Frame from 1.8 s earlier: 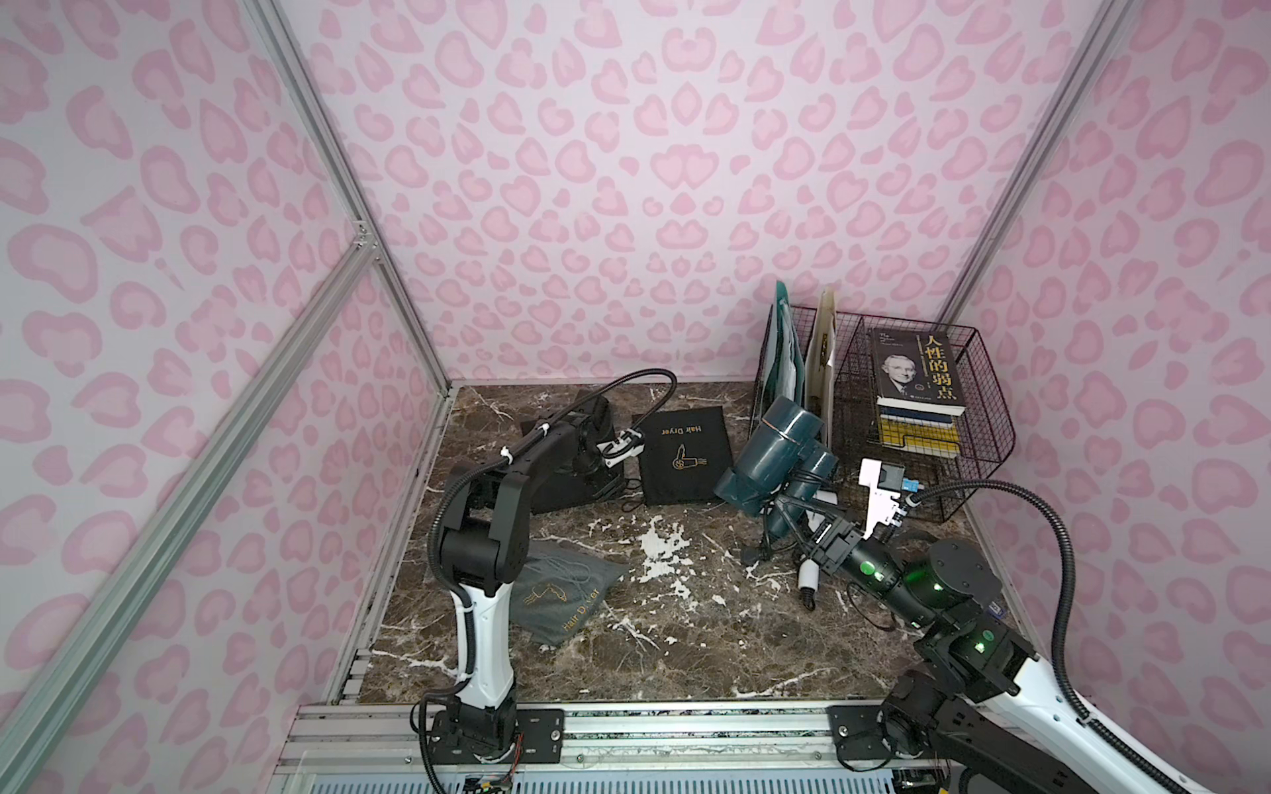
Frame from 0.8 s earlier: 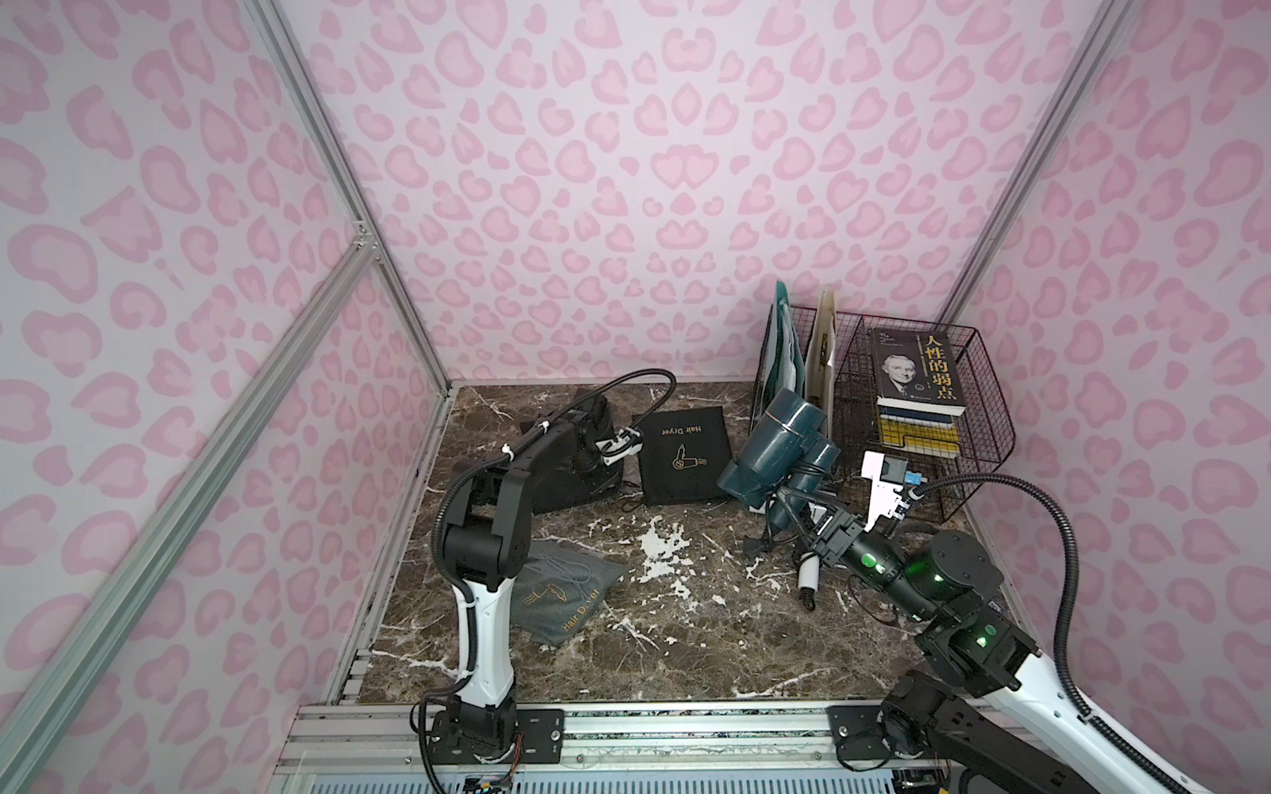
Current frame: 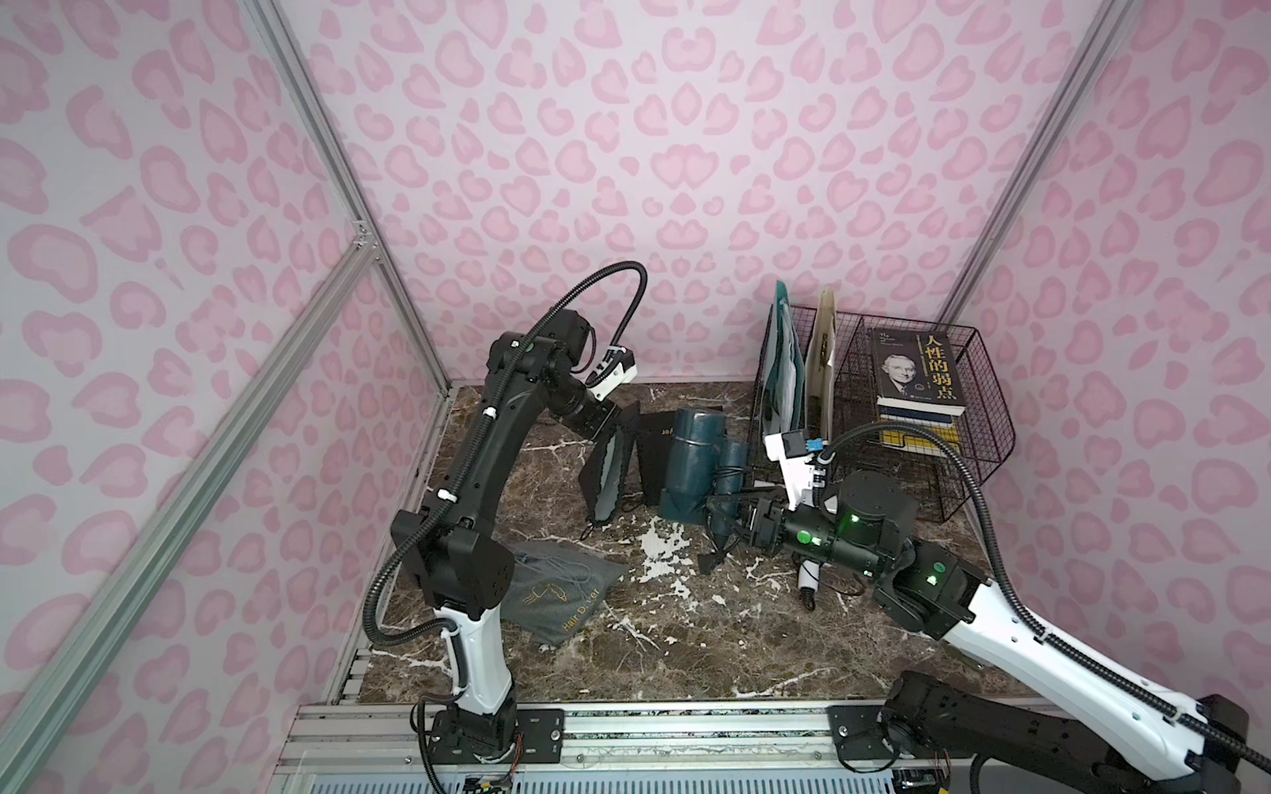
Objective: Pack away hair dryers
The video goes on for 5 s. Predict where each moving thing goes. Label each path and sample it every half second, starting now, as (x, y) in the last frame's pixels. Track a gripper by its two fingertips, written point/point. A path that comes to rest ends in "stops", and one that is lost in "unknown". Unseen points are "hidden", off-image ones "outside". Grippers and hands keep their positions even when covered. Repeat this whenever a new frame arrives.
dark teal hair dryer: (703, 472) (647, 518) (653, 524) (653, 528) (651, 533) (649, 538) (641, 544) (642, 550) (650, 558) (653, 557) (663, 558)
black drawstring pouch: (610, 466) (628, 500) (624, 486) (606, 484) (613, 496) (620, 508) (618, 522) (620, 528) (635, 536) stops
robot's left gripper: (612, 432)/(614, 433) (624, 453)/(626, 454) (627, 464)/(629, 466) (632, 474)/(634, 475) (641, 491)/(643, 492) (643, 506)/(644, 507) (652, 519)/(654, 520) (658, 525)/(659, 526) (660, 542)/(661, 544) (669, 527)/(670, 528) (670, 528)/(671, 529)
robot's right gripper: (709, 500)/(719, 495) (662, 546)/(674, 537) (661, 551)/(677, 545) (657, 552)/(675, 545) (647, 554)/(665, 545) (654, 552)/(672, 546) (646, 552)/(663, 547) (643, 560)/(659, 554) (654, 569)/(670, 562) (659, 568)/(675, 562) (663, 563)/(680, 557)

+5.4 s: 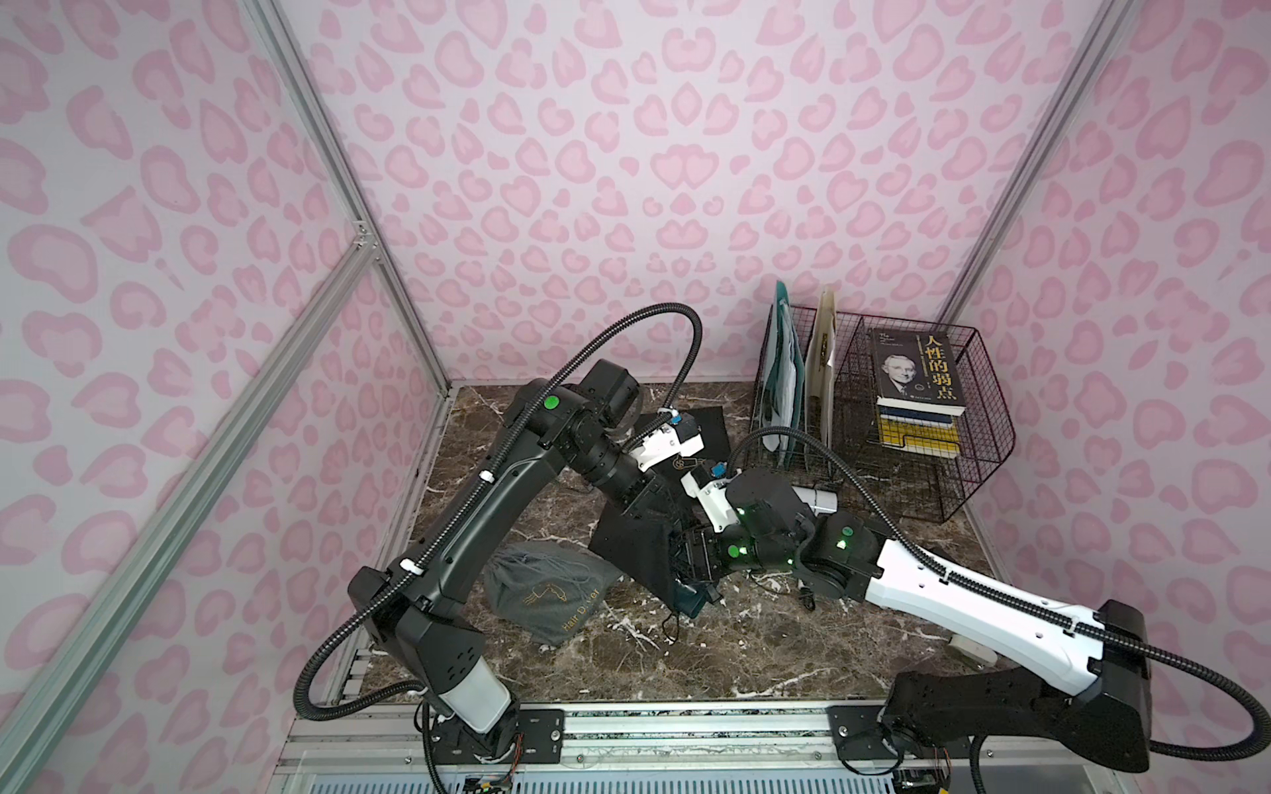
black drawstring pouch: (645, 548) (653, 546) (661, 545) (662, 545) (659, 551) (665, 555) (674, 555) (676, 553) (663, 545) (643, 546) (641, 545)
robot's left gripper: (675, 519)/(676, 520) (671, 514)/(673, 516) (670, 512)/(672, 514) (671, 513)/(672, 515) (672, 520)/(673, 522) (672, 522)/(672, 523) (673, 526)/(674, 527) (648, 502)/(649, 503) (644, 494)/(646, 495) stops
robot's right gripper: (661, 555)/(680, 548) (684, 544)/(702, 536) (700, 551)/(718, 542) (692, 550)/(713, 540) (685, 554)/(706, 541) (686, 565)/(703, 552) (698, 553)/(699, 552) (709, 544)/(710, 543) (688, 553)/(688, 552) (675, 535)/(675, 535) (671, 537)/(671, 537)

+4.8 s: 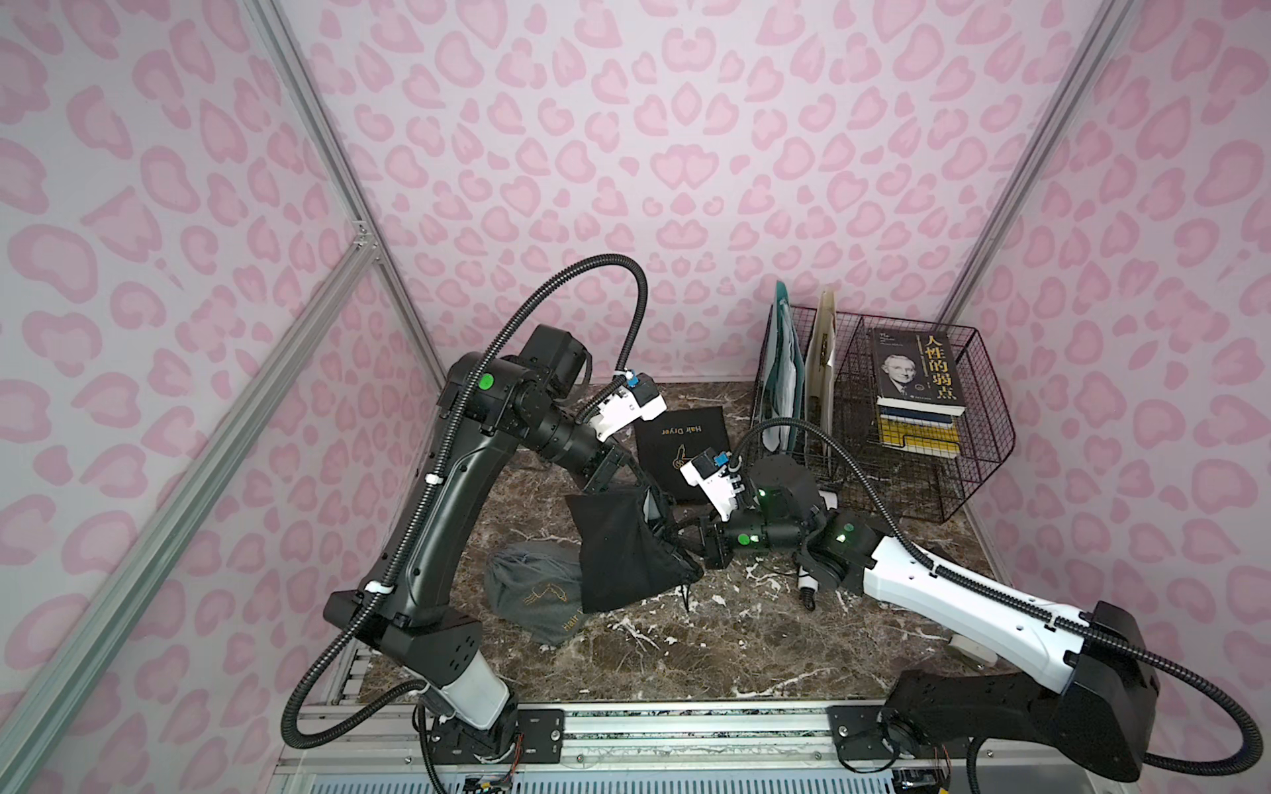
dark teal hair dryer: hidden (655, 550) (647, 541) (644, 535) (663, 528) (685, 520) hidden hidden hidden hidden hidden
black drawstring pouch: (630, 548) (657, 540) (651, 530) (651, 523) (665, 525) (687, 536) (700, 546) (700, 551) stops
robot's left gripper: (646, 485)/(647, 487) (639, 489)/(640, 490) (638, 468)/(640, 469) (646, 462)/(648, 463) (652, 465)/(658, 468) (653, 469)/(666, 476) (648, 478)/(665, 493) (685, 485)/(696, 503) (701, 510)/(708, 527) (706, 509)/(713, 528) (700, 530)/(703, 538)
robot's right gripper: (666, 535)/(666, 535) (679, 542)/(680, 542) (671, 544)/(671, 543) (653, 544)/(654, 543) (674, 537)/(675, 537) (705, 532)/(706, 532) (714, 553)/(715, 553) stops

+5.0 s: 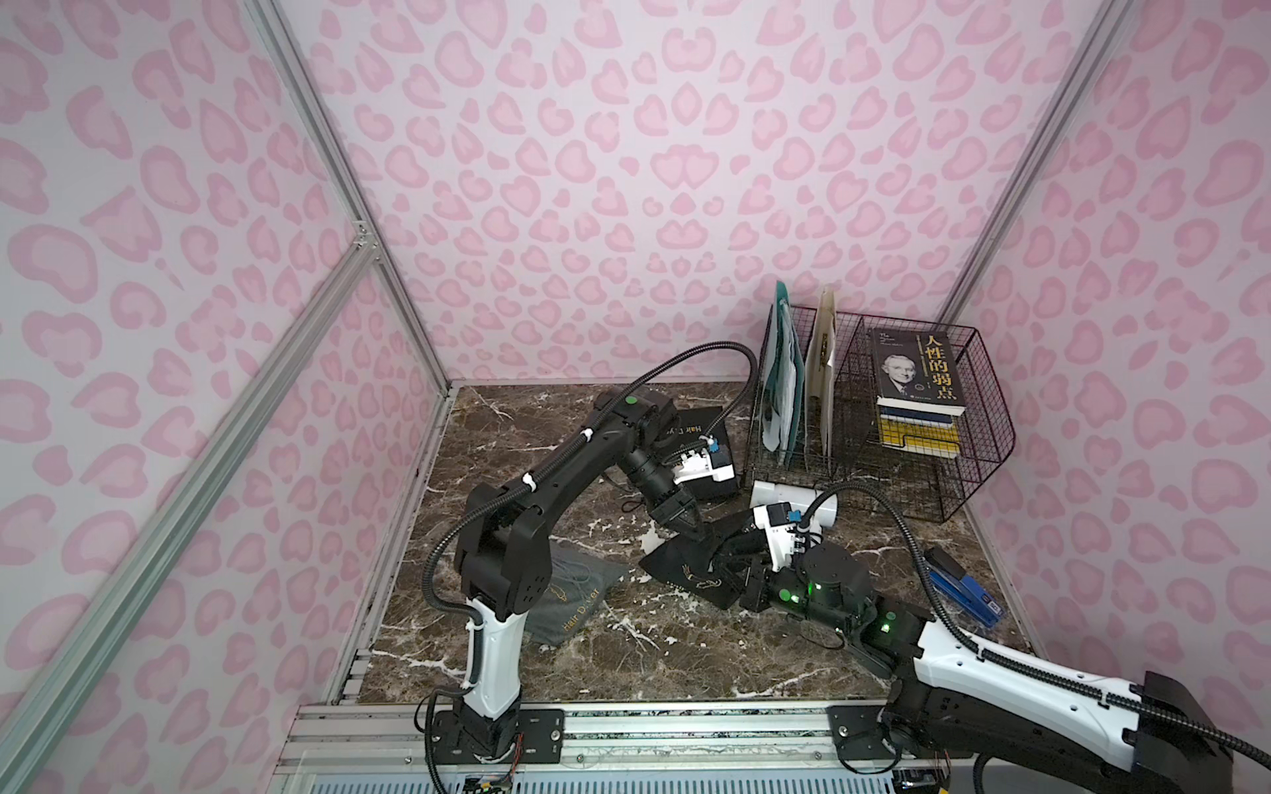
robot's left gripper: (700, 530)/(703, 538) (702, 526)/(702, 527) (683, 526)/(684, 528) (691, 492)/(692, 494) (691, 481)/(692, 482) (681, 493)/(681, 494) (658, 500)/(659, 501) (643, 497)/(643, 498) (638, 501)/(637, 503) (634, 514)/(634, 516) (628, 527)/(627, 529)
robot's right gripper: (714, 563)/(714, 562) (714, 562)/(715, 562) (718, 565)/(727, 563) (731, 562)/(748, 560) (770, 561)/(794, 564) (778, 583)/(809, 589) (764, 576)/(796, 576) (761, 571)/(792, 568) (751, 565)/(783, 559) (740, 558)/(768, 548) (745, 554)/(763, 547)

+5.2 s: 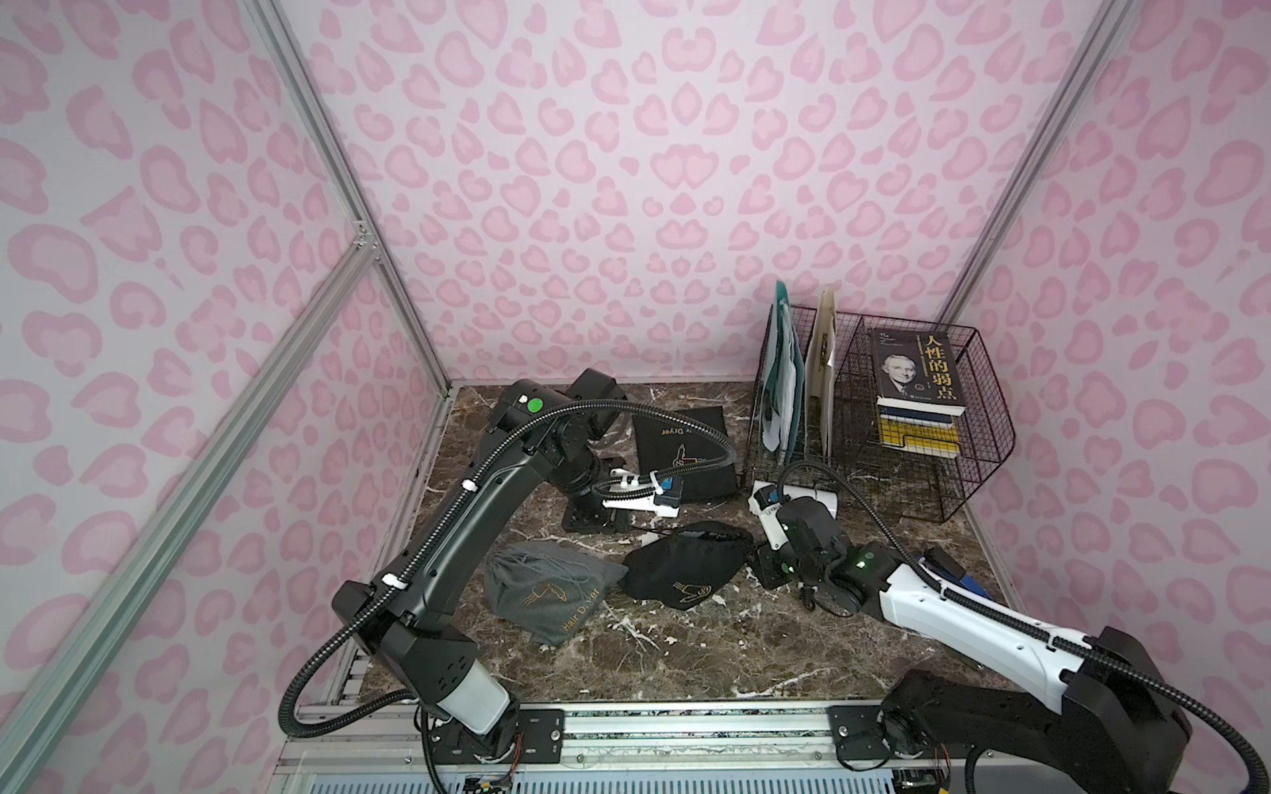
black drawstring pouch: (685, 564) (683, 566) (683, 568) (683, 570) (683, 570) (683, 570) (686, 560) (686, 535) (685, 506) (693, 497) (706, 498)
robot's left gripper: (625, 529)/(625, 531) (623, 530)/(622, 532) (619, 528)/(618, 530) (624, 518)/(623, 520) (624, 518)/(623, 520) (621, 518)/(621, 520) (609, 509)/(609, 511) (587, 460)/(588, 462) (551, 415)/(553, 417) (513, 404)/(515, 405) (513, 420)/(515, 422)
robot's right gripper: (744, 556)/(760, 549) (745, 561)/(747, 560) (748, 567)/(749, 567) (745, 578)/(751, 576) (746, 585)/(749, 584) (758, 577)/(759, 577) (788, 538)/(789, 538) (807, 501)/(808, 501) (829, 473)/(830, 474) (885, 470)/(886, 471) (901, 482)/(901, 483)

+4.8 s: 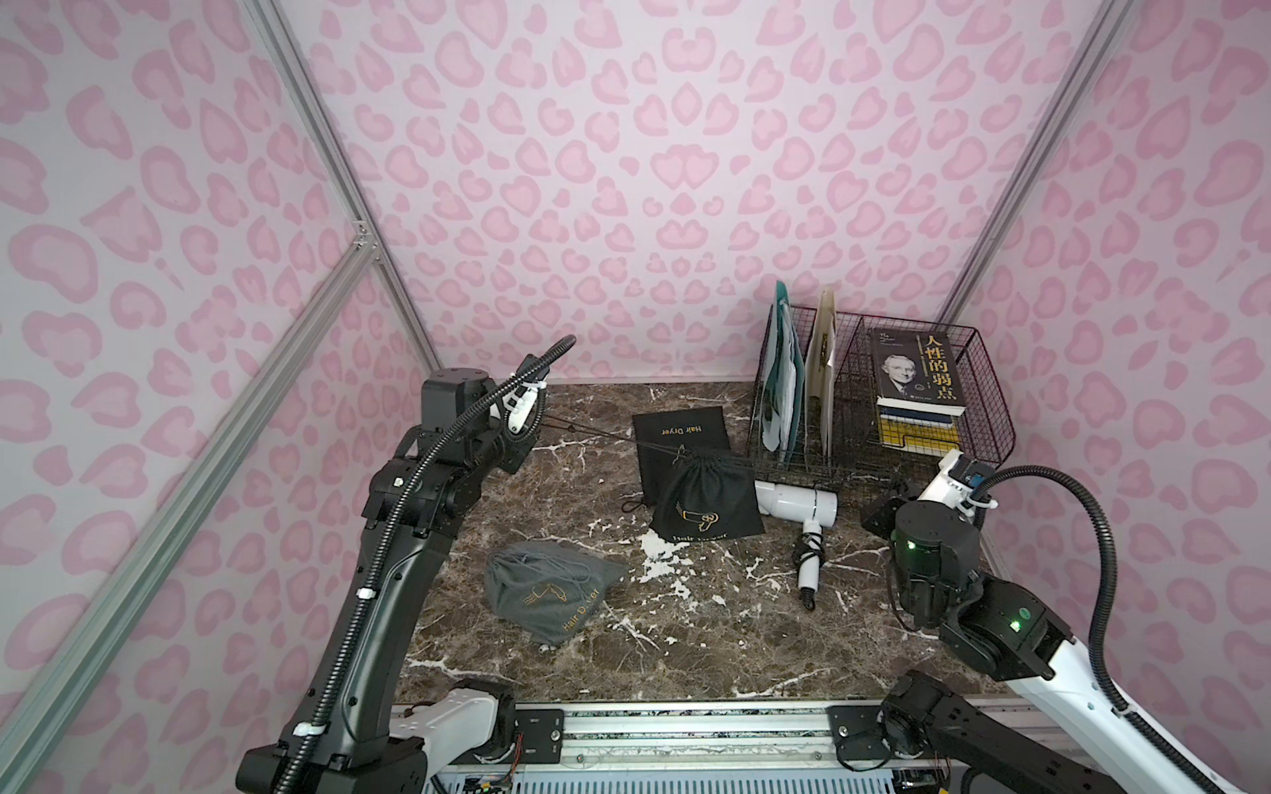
black drawstring pouch: (707, 496) (705, 500) (657, 493) (592, 493) (569, 487) (562, 483) stops
robot's left gripper: (510, 410)/(512, 411) (511, 417)/(513, 418) (491, 368)/(494, 369) (466, 345)/(468, 346) (478, 388)/(480, 389) (513, 453)/(514, 454) (521, 481)/(523, 482) (530, 491)/(531, 492) (529, 501)/(546, 514) (516, 473)/(543, 500) (541, 459)/(572, 485)
robot's right gripper: (900, 477)/(901, 477) (901, 485)/(902, 485) (839, 459)/(840, 459) (729, 460)/(730, 460) (642, 490)/(642, 490) (599, 494)/(599, 494) (599, 504)/(600, 504) (578, 491)/(579, 490) (578, 512)/(592, 505) (608, 521)/(629, 511) (724, 528)/(763, 535)

